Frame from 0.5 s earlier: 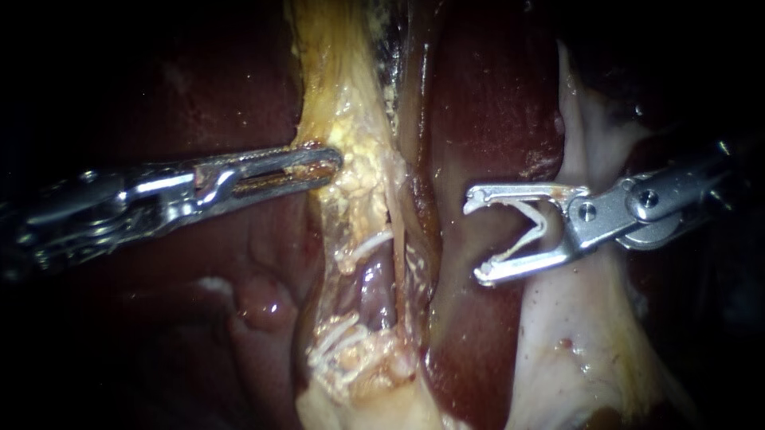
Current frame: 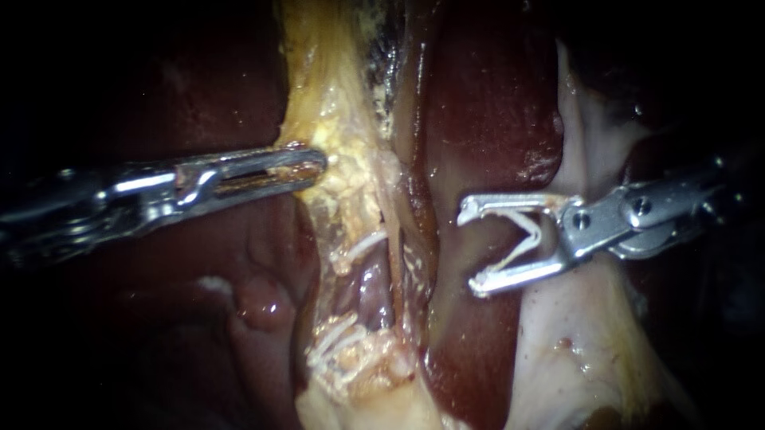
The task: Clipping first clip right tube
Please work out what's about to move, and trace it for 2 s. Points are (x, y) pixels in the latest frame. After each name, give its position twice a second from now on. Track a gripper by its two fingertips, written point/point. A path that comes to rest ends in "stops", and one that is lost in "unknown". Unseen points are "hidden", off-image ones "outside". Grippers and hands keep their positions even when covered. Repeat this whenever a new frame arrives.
white surgical clip: (503, 245) (435, 290) (415, 288) (399, 311) (388, 325)
yellowish gallbladder tissue: (342, 127) (317, 124) stops
left gripper: (325, 158)/(320, 178) (286, 159)/(279, 182) (283, 166)/(276, 188) stops
right gripper: (461, 205)/(472, 288) (399, 259)/(408, 327) (385, 257)/(385, 322) (365, 283)/(374, 344) (353, 306)/(365, 362)

